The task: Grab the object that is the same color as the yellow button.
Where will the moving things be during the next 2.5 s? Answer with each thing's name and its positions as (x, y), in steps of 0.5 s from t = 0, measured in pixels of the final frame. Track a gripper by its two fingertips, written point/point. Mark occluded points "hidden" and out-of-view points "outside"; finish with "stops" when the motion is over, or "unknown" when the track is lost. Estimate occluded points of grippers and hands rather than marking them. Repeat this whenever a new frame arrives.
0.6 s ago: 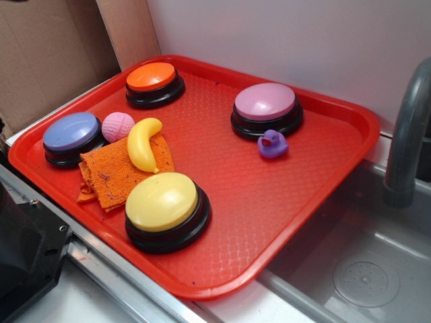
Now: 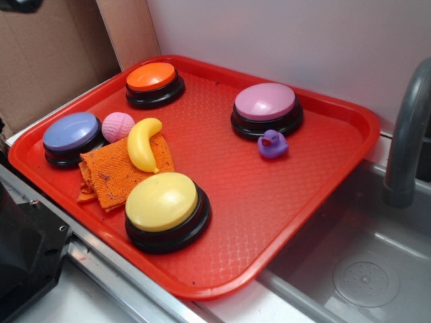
yellow toy banana: (142, 145) (142, 145) (142, 145) (142, 143) (139, 134) (137, 127)
black robot gripper: (0, 12)/(28, 11) (26, 57)/(87, 55) (73, 122)/(132, 116) (102, 145)/(155, 142) (111, 137)/(152, 137) (119, 131)/(150, 134)

